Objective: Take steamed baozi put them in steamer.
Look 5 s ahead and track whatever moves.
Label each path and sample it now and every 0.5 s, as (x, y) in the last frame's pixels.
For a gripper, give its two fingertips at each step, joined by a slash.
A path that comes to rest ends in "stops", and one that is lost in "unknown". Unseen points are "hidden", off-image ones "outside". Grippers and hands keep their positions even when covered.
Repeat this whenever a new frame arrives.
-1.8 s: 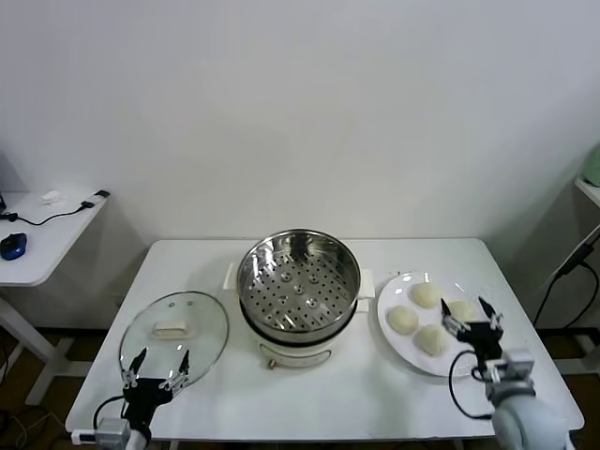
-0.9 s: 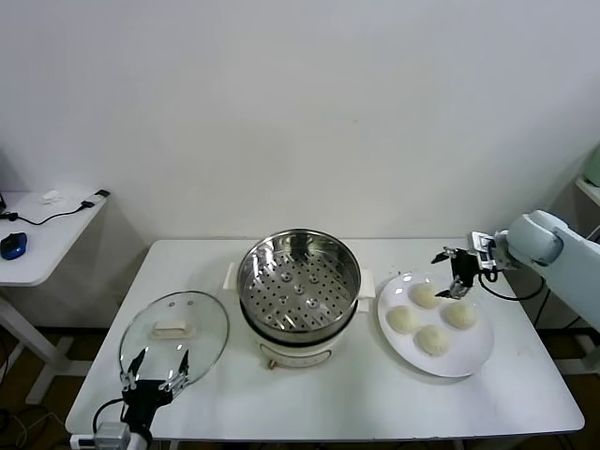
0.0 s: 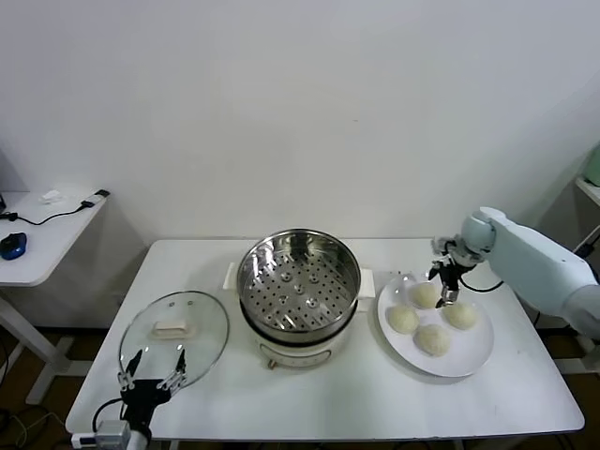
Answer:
white baozi: (427, 295) (402, 283) (359, 256) (322, 238) (312, 249) (302, 260) (298, 264) stops
white baozi: (403, 320) (403, 320) (403, 320) (403, 320) (403, 320) (403, 320) (403, 320) (403, 320) (403, 320) (403, 320) (373, 305)
robot's right gripper: (427, 282)/(433, 310) (425, 282)/(429, 303) (368, 225)/(379, 248) (292, 249)/(317, 264) (289, 262)/(314, 269) (286, 259)/(318, 267) (350, 211)/(377, 235) (409, 267)/(423, 300) (410, 296)/(416, 328) (405, 308)/(409, 336) (415, 287)/(418, 309)

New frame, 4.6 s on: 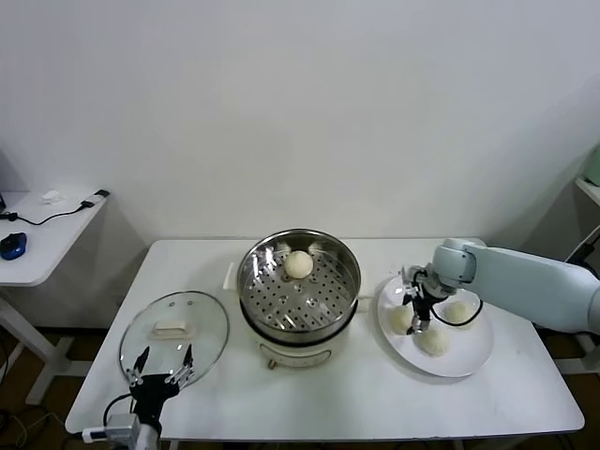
white baozi: (403, 320) (366, 301) (328, 282) (291, 263) (271, 283) stops
white baozi: (433, 339) (433, 339) (433, 339) (433, 339) (433, 339) (433, 339) (433, 339) (433, 339) (433, 339) (426, 317) (419, 294)
robot's left gripper: (147, 344)/(188, 342) (149, 341)/(190, 339) (152, 338)/(194, 336) (150, 338)/(192, 336) (151, 337)/(193, 335) (151, 336)/(193, 334) (151, 333)/(193, 331) stops
robot's right gripper: (405, 310)/(409, 335) (416, 270)/(419, 292) (343, 233)/(344, 258) (290, 260)/(290, 285) (276, 274)/(275, 298) (275, 267)/(275, 301) (351, 229)/(358, 263) (431, 287)/(442, 322) (443, 317)/(452, 352) (435, 323)/(441, 357) (432, 324)/(436, 345)

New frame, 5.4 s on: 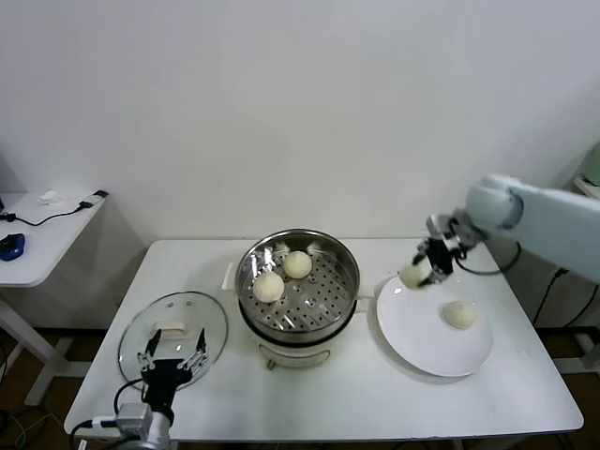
white baozi: (413, 276) (361, 295) (309, 315) (297, 320) stops
white baozi: (460, 315) (460, 315) (460, 315) (460, 315) (460, 315) (460, 315) (460, 315) (460, 315) (454, 299) (406, 247) (338, 256)
robot's right gripper: (397, 254)/(407, 275) (304, 274)/(327, 288) (289, 318)/(315, 322) (279, 315)/(317, 318) (354, 234)/(386, 259) (458, 273)/(474, 307) (471, 296)/(479, 328) (461, 301)/(466, 331) (460, 301)/(464, 322) (400, 230)/(402, 252) (334, 250)/(334, 275)

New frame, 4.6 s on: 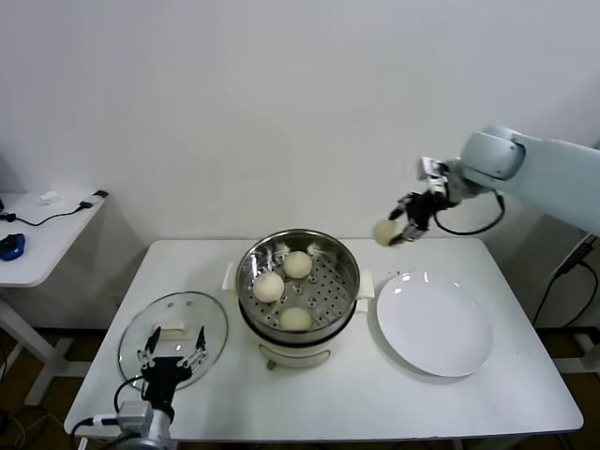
white baozi: (387, 233) (326, 262) (327, 287) stops
robot's left gripper: (158, 325)/(200, 324) (155, 328)/(198, 327) (155, 329)/(198, 328) (154, 328)/(197, 326) (153, 323)/(196, 321) (147, 315)/(190, 315) (119, 309)/(163, 316) (138, 324)/(161, 340) (157, 319)/(170, 338) (153, 308)/(165, 329) (156, 307)/(165, 322)
robot's right gripper: (379, 225)/(381, 248) (330, 258)/(330, 282) (331, 278)/(331, 301) (321, 259)/(320, 293) (356, 182)/(337, 208) (442, 202)/(411, 216) (476, 296)/(441, 301) (479, 323)/(442, 325) (482, 332)/(444, 333) (481, 336)/(444, 338) (481, 340)/(444, 341)

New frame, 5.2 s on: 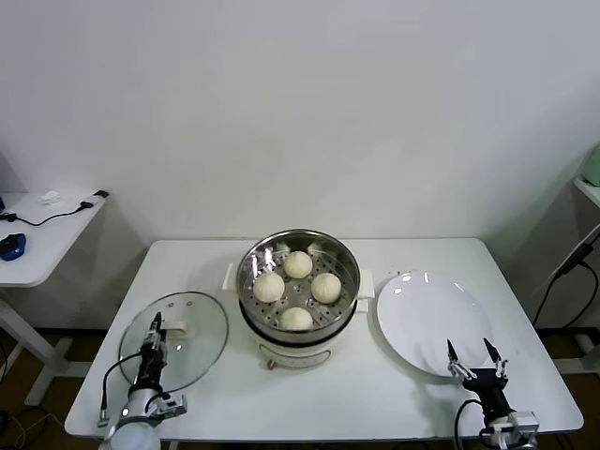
glass lid with white handle: (174, 341) (159, 323) (153, 299) (191, 265) (270, 273) (300, 280) stops
robot's left gripper: (160, 311)/(165, 320) (158, 313)/(159, 315) (129, 271)/(131, 273) (167, 230)/(169, 233) (252, 238)/(254, 240) (291, 244)/(292, 246) (295, 249)/(296, 252) (291, 250)/(291, 252) (295, 248)/(297, 262) (284, 236)/(302, 263) (202, 250)/(245, 263)

